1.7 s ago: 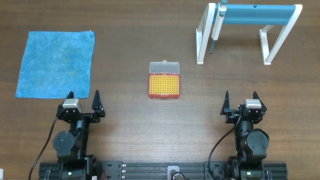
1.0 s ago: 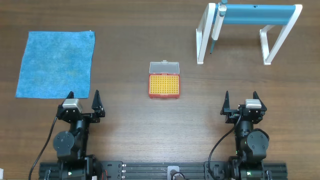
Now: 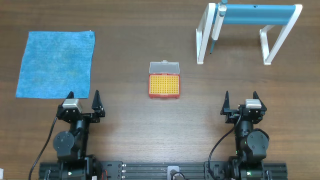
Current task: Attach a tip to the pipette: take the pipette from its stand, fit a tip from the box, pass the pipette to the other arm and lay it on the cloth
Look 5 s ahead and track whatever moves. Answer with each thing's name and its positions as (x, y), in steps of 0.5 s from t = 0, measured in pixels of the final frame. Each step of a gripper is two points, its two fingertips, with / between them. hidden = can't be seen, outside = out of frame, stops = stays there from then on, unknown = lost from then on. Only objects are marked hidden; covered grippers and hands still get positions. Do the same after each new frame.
white and blue pipette: (218, 24) (218, 24) (218, 24) (218, 24) (218, 24) (220, 24) (223, 24) (225, 23) (220, 23) (187, 40) (161, 61)
robot's right gripper: (228, 92)/(253, 92) (226, 92)/(250, 92) (217, 59)/(243, 57) (214, 32)/(238, 31) (213, 29)/(237, 29) (213, 26)/(237, 26) (222, 26)/(225, 26) (220, 24)/(223, 24) (219, 21)/(222, 21) (166, 47)/(169, 46) (154, 61)/(156, 59)

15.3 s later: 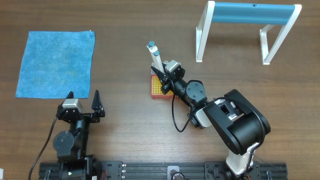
white and blue pipette: (158, 62) (161, 57) (169, 58) (171, 59) (174, 61) (173, 61) (172, 62) (169, 65) (165, 70) (150, 73) (116, 73)
yellow pipette tip: hidden hidden hidden hidden (169, 105) (167, 107) (165, 108) (163, 112) (162, 118) (152, 121) (130, 117)
robot's left gripper: (72, 90)/(96, 89) (72, 90)/(96, 89) (72, 90)/(96, 89) (72, 90)/(96, 89) (80, 89)/(101, 90) (104, 90)/(99, 89) (121, 50)/(120, 48) (162, 55)/(159, 63) (173, 55)/(171, 65) (172, 56)/(172, 57) (126, 40)/(126, 39)
robot's right gripper: (154, 64)/(156, 63) (155, 55)/(157, 53) (164, 62)/(166, 60) (164, 69)/(166, 67) (164, 69)/(166, 68) (163, 70)/(165, 69) (161, 71)/(162, 71) (158, 73)/(159, 72) (153, 81)/(154, 81) (152, 84)/(153, 83) (169, 82)/(174, 74)

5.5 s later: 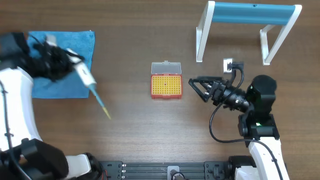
white and blue pipette: (83, 73) (42, 49) (49, 58) (50, 59) (52, 60) (52, 62) (50, 64) hidden (50, 64) stops
yellow pipette tip: (107, 114) (53, 86) hidden hidden hidden hidden hidden hidden hidden hidden (42, 96)
robot's left gripper: (76, 55)/(78, 52) (40, 38)/(44, 36) (48, 44)/(52, 43) (52, 44)/(56, 44) (54, 46)/(57, 46) (46, 48)/(66, 47) (44, 15)/(70, 13) (39, 7)/(75, 9) (76, 94)/(106, 94) (82, 99)/(111, 97) (84, 53)/(114, 54)
robot's right gripper: (191, 79)/(198, 78) (200, 79)/(213, 84) (207, 79)/(221, 87) (207, 80)/(220, 89) (208, 73)/(221, 82) (208, 70)/(221, 79) (213, 68)/(229, 71) (217, 97)/(242, 92) (217, 104)/(244, 96) (221, 119)/(246, 116) (220, 124)/(246, 121)

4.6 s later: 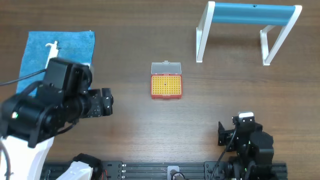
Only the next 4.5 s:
robot's left gripper: (84, 98)/(112, 95) (68, 41)/(101, 45) (62, 82)/(90, 81) (74, 90)/(98, 89) stops
robot's right gripper: (220, 123)/(245, 121) (220, 124)/(245, 121) (220, 124)/(245, 121) (220, 124)/(245, 121) (220, 124)/(245, 121) (225, 91)/(254, 88) (217, 95)/(242, 90) stops

